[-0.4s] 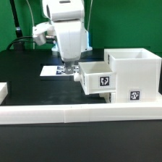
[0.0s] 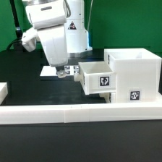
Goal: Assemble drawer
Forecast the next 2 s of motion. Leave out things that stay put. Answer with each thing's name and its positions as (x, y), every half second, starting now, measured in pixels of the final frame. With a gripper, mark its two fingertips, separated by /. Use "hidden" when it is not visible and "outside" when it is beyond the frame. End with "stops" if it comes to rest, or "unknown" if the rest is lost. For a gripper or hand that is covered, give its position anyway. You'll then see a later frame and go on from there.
white drawer with round knob: (101, 77) (107, 76) (120, 76) (127, 75) (127, 75)
gripper: (60, 75)/(58, 65) (75, 75)/(74, 64) (90, 75)/(89, 64) (95, 75)/(95, 64) (89, 69)/(90, 59)

